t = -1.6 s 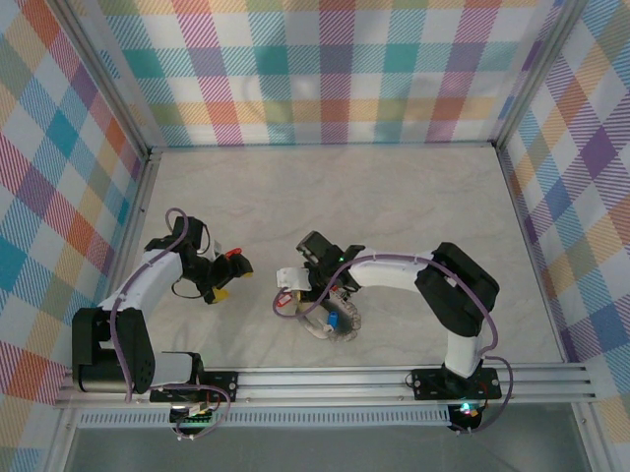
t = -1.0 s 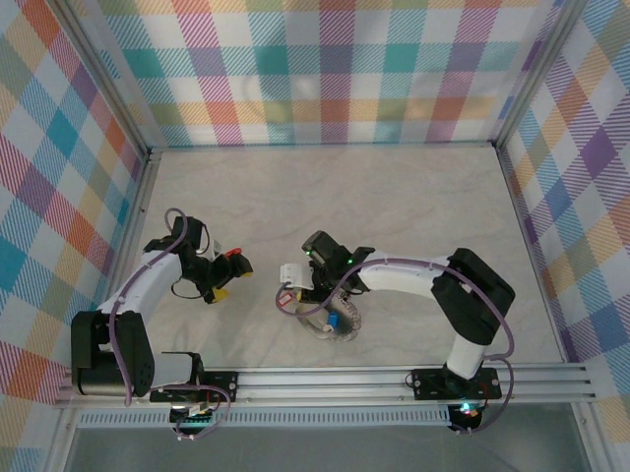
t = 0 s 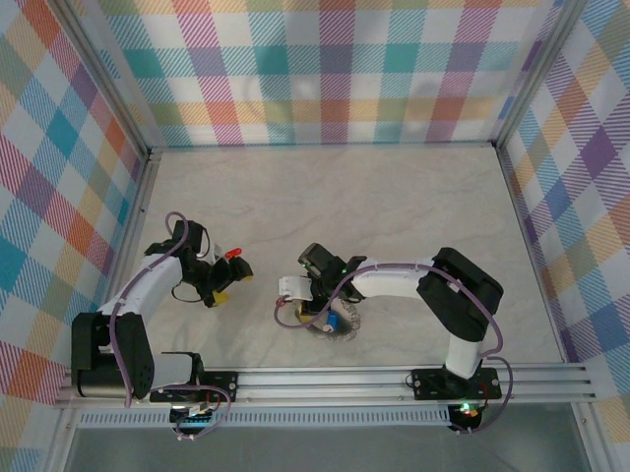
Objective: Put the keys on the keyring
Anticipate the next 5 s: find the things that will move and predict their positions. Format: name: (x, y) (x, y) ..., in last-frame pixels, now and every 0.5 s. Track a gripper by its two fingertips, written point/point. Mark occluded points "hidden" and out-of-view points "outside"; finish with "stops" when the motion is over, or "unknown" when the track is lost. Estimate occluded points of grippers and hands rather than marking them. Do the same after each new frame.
robot's left gripper: (228, 296)/(250, 279) (229, 296)/(250, 279) (229, 296)/(250, 278) (229, 295)/(250, 277) (229, 296)/(250, 278) (229, 295)/(250, 277) (229, 296)/(250, 277) (217, 293)/(235, 271) (216, 299)/(234, 277) stops
robot's right gripper: (301, 308)/(300, 293) (301, 319)/(298, 305) (302, 303)/(301, 285) (302, 310)/(300, 296) (302, 314)/(300, 303) (304, 323)/(300, 311) (277, 269)/(282, 258) (289, 298)/(300, 292) (292, 299)/(302, 293) (285, 296)/(296, 290) (290, 299)/(298, 295)

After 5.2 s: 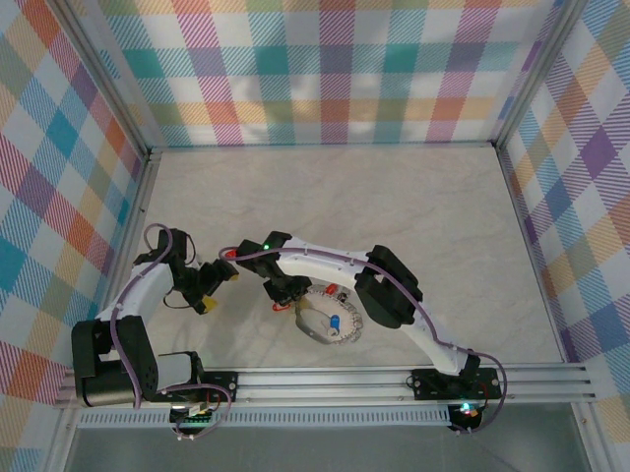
large metal keyring with tagged keys: (328, 315) (328, 315) (328, 315) (328, 315) (331, 306) (320, 307) (310, 307) (303, 308) (304, 308) stops
robot's left gripper: (216, 302)/(235, 279) (216, 303)/(235, 280) (217, 302)/(235, 280) (218, 302)/(236, 280) (221, 282)/(236, 263) (253, 241)/(260, 243) (280, 270)/(283, 285) (289, 278)/(291, 288) (296, 280)/(297, 288) (296, 278)/(298, 284) (298, 281)/(298, 281)
robot's right gripper: (291, 299)/(298, 295) (294, 299)/(300, 296) (294, 299)/(298, 296) (296, 300)/(297, 299) (297, 291)/(297, 291) (301, 287)/(301, 286) (306, 275)/(306, 275) (304, 283)/(304, 283) (301, 286)/(301, 286) (299, 281)/(299, 281) (299, 281)/(299, 281)

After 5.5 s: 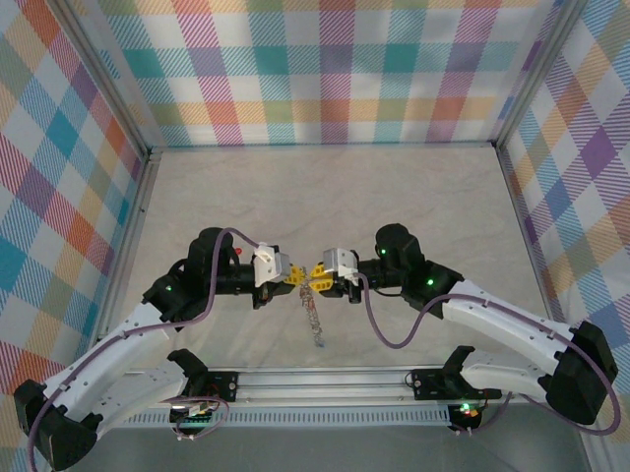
robot's right gripper: (310, 286)/(309, 279) (311, 283)/(311, 283) (309, 285)/(309, 285) (305, 285)/(305, 285) (306, 288)/(306, 283) (321, 294)/(321, 284) (316, 281)/(316, 278) (315, 280)/(315, 279) (311, 282)/(311, 281) stops

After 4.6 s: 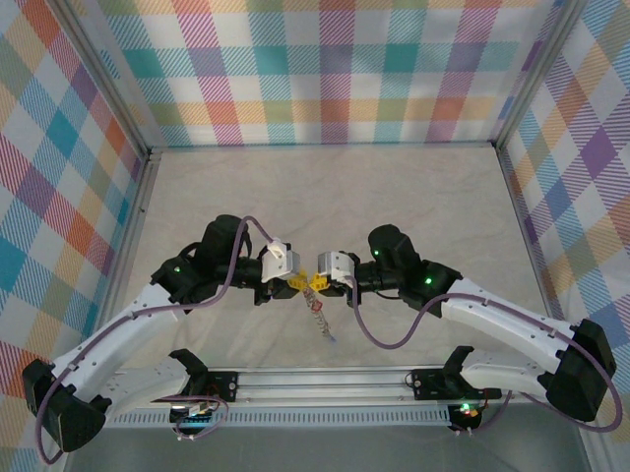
key with red tag: hidden hidden hidden (227, 256) (227, 256) (227, 256) (227, 256) (227, 256) (229, 255) (234, 255) (246, 253)
robot's left gripper: (306, 278)/(307, 286) (307, 284)/(307, 285) (307, 284)/(307, 284) (313, 280)/(313, 281) (312, 272)/(312, 282) (241, 220)/(275, 240) (215, 247)/(238, 243) (227, 252)/(237, 250) (223, 257)/(232, 255) (229, 257)/(230, 257) (238, 253)/(238, 253)
robot's right gripper: (311, 285)/(311, 285) (311, 286)/(311, 286) (317, 285)/(317, 278) (315, 285)/(315, 279) (314, 280)/(314, 280) stops

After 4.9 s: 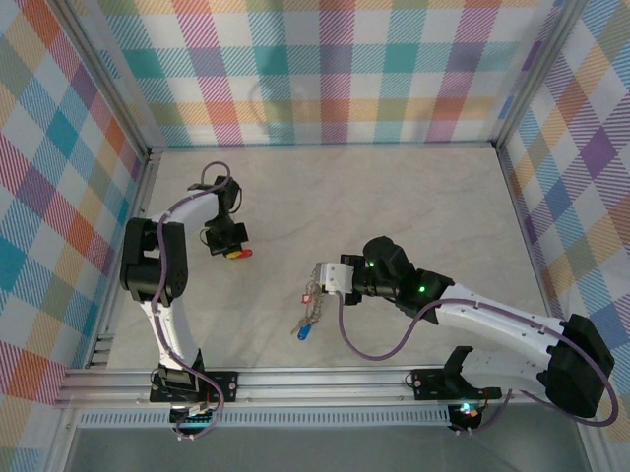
large metal keyring with tagged keys: (313, 298) (311, 304) (311, 306) (310, 307) (310, 308) (313, 310) (314, 312) (313, 314) (315, 313) (323, 308) (352, 287)
key with red tag: (239, 255) (272, 245) (285, 254) (294, 269) (302, 283) (304, 283) (306, 283) hidden hidden hidden (315, 295)
robot's left gripper: (236, 255)/(236, 255) (262, 237)/(262, 237) (294, 253)/(294, 254) (299, 269)/(299, 269) (303, 284)/(303, 284) (305, 284)/(305, 284) (307, 285)/(307, 286) (310, 290)/(310, 290) (308, 293)/(308, 293) (304, 273)/(304, 288) (279, 250)/(298, 253)
robot's right gripper: (318, 277)/(318, 277) (316, 285)/(316, 285) (313, 284)/(313, 284) (313, 294)/(313, 294) (314, 290)/(314, 289) (315, 293)/(315, 293) (315, 292)/(315, 292) (315, 293)/(315, 292) (316, 293)/(316, 292) (322, 289)/(322, 289) (354, 271)/(354, 271)

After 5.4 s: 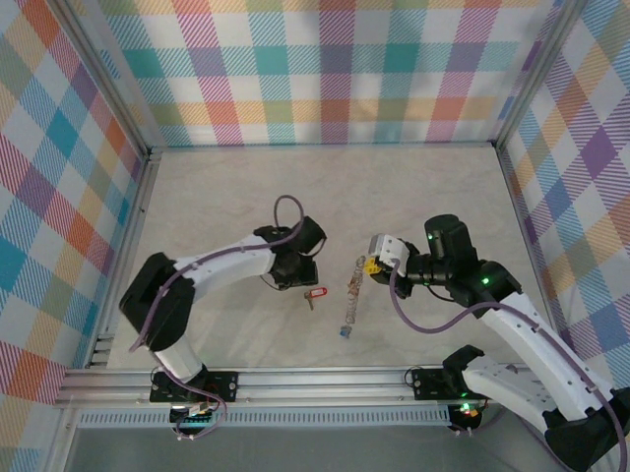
large metal keyring with tagged keys: (353, 294) (361, 290) (360, 286) (352, 297) (347, 304) (337, 313) (334, 317) (330, 319) (328, 319) (331, 317) (333, 315)
key with red tag: (315, 295) (315, 295) (315, 295) (321, 271) (324, 284) (331, 290) hidden hidden hidden hidden hidden
robot's left gripper: (294, 282)/(309, 280) (302, 291)/(311, 290) (308, 294)/(308, 294) (318, 264)/(319, 264) (322, 277)/(322, 278) (329, 289)/(329, 290) (329, 291)/(329, 291) (327, 293)/(327, 293) (326, 294)/(326, 294) (331, 299)/(331, 299) (329, 293)/(328, 293)
robot's right gripper: (366, 268)/(366, 267) (369, 267)/(370, 267) (370, 267)/(370, 267) (364, 273)/(364, 273) (354, 281)/(354, 280) (342, 293)/(342, 293) (336, 297)/(336, 297) stops

